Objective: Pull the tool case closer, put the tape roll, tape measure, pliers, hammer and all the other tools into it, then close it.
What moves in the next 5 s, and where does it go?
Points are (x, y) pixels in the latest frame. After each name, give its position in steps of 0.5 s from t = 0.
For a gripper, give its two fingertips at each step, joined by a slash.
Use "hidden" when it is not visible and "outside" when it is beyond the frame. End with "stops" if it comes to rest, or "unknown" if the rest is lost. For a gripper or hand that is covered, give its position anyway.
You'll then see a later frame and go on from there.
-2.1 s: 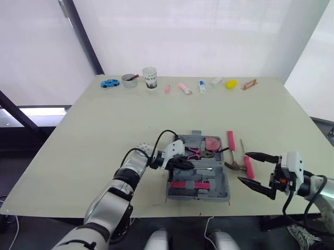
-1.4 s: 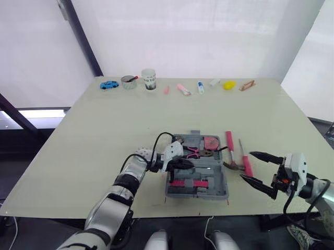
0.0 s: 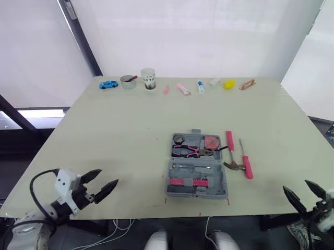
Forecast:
pink-handled hammer: (231, 153) (231, 153) (230, 152) (228, 152) (228, 151) (226, 150) (230, 144) (214, 155) (199, 166) (191, 173) (190, 175)
left gripper: (102, 170)/(118, 180) (134, 151)/(144, 169) (157, 141)/(162, 165) (165, 140)/(166, 166) (167, 139)/(167, 166) (166, 140)/(166, 166) (169, 136)/(169, 161) (157, 143)/(156, 170) (146, 151)/(144, 178) (141, 154)/(139, 182) (141, 154)/(139, 182)
right gripper: (305, 180)/(283, 186) (269, 162)/(251, 164) (244, 152)/(230, 151) (236, 152)/(228, 152) (231, 153)/(226, 153) (228, 153)/(225, 153) (232, 148)/(229, 148) (218, 157)/(217, 158) (205, 165)/(204, 168) (197, 171)/(196, 174) (192, 175)/(190, 177)

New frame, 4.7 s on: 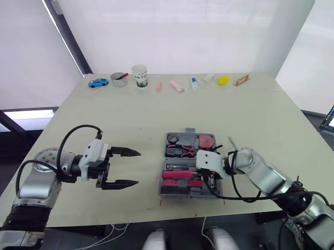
pink-handled screwdriver: (244, 160) (244, 160) (244, 160) (244, 160) (244, 160) (244, 160) (244, 160) (244, 160) (244, 160) (242, 164) (236, 181)
left gripper: (141, 155)/(139, 182) (142, 154)/(140, 182) (142, 154)/(140, 181) (137, 154)/(137, 179) (123, 155)/(131, 174) (102, 168)/(115, 183) (86, 181)/(101, 195) (121, 159)/(129, 179) (157, 147)/(159, 173) (166, 145)/(164, 175) (169, 146)/(164, 177)
right gripper: (195, 173)/(194, 176) (191, 176)/(188, 179) (187, 174)/(184, 176) (199, 166)/(196, 169) (237, 153)/(228, 160) (276, 169)/(260, 175) (303, 189)/(281, 195) (276, 155)/(257, 161) (248, 154)/(235, 156) (241, 160)/(236, 161) (237, 178)/(234, 179)

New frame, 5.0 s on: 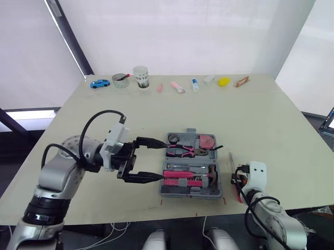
pink-handled screwdriver: (236, 181) (238, 182) (239, 182) (239, 182) (238, 181) (243, 181) (253, 185) (242, 170) (241, 170) (240, 170) (230, 172)
left gripper: (169, 146)/(164, 177) (165, 150)/(161, 180) (165, 151)/(161, 181) (166, 152)/(163, 183) (166, 153)/(163, 184) (169, 149)/(167, 181) (171, 149)/(169, 183) (172, 145)/(169, 178) (172, 145)/(169, 177) (170, 145)/(167, 176) (164, 147)/(161, 178)
right gripper: (237, 178)/(234, 179) (249, 168)/(237, 175) (243, 161)/(243, 180) (230, 169)/(248, 186) (231, 179)/(243, 182) (240, 180)/(244, 182) (248, 181)/(250, 190) (240, 166)/(237, 168) (242, 164)/(231, 164) (240, 164)/(230, 165) (230, 168)/(222, 169)

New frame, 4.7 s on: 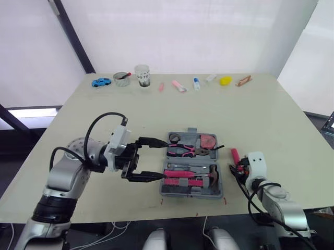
pink-handled screwdriver: (240, 169) (223, 174) (207, 179) (190, 183) (190, 189) (187, 189) stops
left gripper: (170, 145)/(166, 176) (160, 149)/(157, 180) (150, 153)/(147, 184) (141, 158)/(137, 188) (140, 163)/(135, 194) (137, 164)/(132, 194) (136, 164)/(131, 194) (136, 164)/(132, 195) (137, 164)/(132, 195) (134, 161)/(132, 188) (130, 154)/(133, 178)
right gripper: (240, 165)/(230, 166) (224, 171)/(217, 172) (208, 176)/(204, 178) (192, 182)/(191, 185) (186, 187)/(185, 190) (181, 187)/(181, 190) (181, 187)/(180, 190) (180, 186)/(180, 189) (180, 185)/(180, 188) (189, 181)/(189, 184) (204, 175)/(204, 178)

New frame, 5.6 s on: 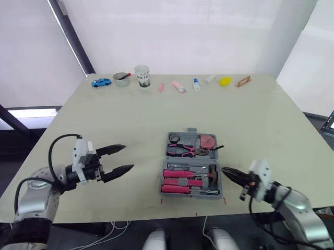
grey tool case: (191, 165) (191, 165) (191, 165) (191, 165) (191, 165) (191, 165) (191, 165) (191, 166) (192, 172) (192, 178) (193, 178)
pink-handled hammer: (192, 175) (192, 175) (192, 175) (192, 175) (192, 175) (192, 175) (192, 175) (192, 176) (193, 183) (193, 188) (194, 189)
pink-handled screwdriver: (187, 190) (187, 190) (187, 190) (187, 190) (187, 190) (187, 190) (187, 191) (187, 192) (188, 200) (189, 207) (189, 208)
thin clear tester screwdriver: (186, 167) (186, 167) (186, 167) (186, 167) (186, 167) (186, 167) (186, 167) (186, 167) (186, 173) (186, 179) (186, 180)
pink and black pliers: (187, 151) (187, 151) (187, 151) (187, 151) (187, 151) (187, 151) (187, 151) (187, 152) (187, 157) (187, 162) (187, 163)
pink tape measure: (208, 142) (208, 142) (208, 142) (208, 142) (208, 142) (208, 142) (208, 142) (208, 143) (207, 147) (207, 151) (208, 152)
black tape roll: (174, 139) (174, 139) (174, 139) (174, 139) (174, 139) (174, 139) (174, 139) (174, 139) (172, 144) (171, 149) (172, 149)
left gripper: (126, 146)/(134, 165) (104, 156)/(118, 170) (105, 159)/(119, 172) (128, 148)/(139, 162) (142, 153)/(148, 162) (155, 158)/(157, 161) (163, 159)/(163, 161) (168, 159)/(167, 160) (167, 166)/(166, 168) (167, 172)/(166, 174) (168, 172)/(166, 174)
right gripper: (222, 168)/(222, 170) (274, 174)/(263, 182) (286, 174)/(270, 185) (252, 153)/(240, 165) (236, 156)/(229, 164) (220, 160)/(219, 163) (214, 161)/(215, 163) (214, 162)/(215, 164) (215, 166)/(216, 168) (215, 171)/(216, 173) (216, 172)/(217, 173)

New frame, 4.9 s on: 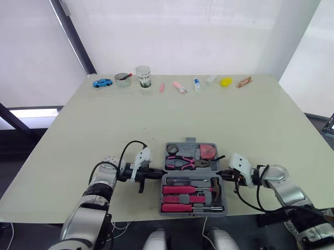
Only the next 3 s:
left gripper: (168, 172)/(166, 174) (165, 170)/(165, 171) (160, 167)/(160, 169) (175, 179)/(175, 182) (180, 191)/(180, 193) (181, 196)/(181, 198) (148, 193)/(148, 194)
right gripper: (216, 172)/(217, 174) (220, 168)/(220, 170) (227, 159)/(226, 162) (217, 153)/(217, 155) (206, 152)/(209, 155) (202, 147)/(207, 151) (210, 151)/(216, 160)

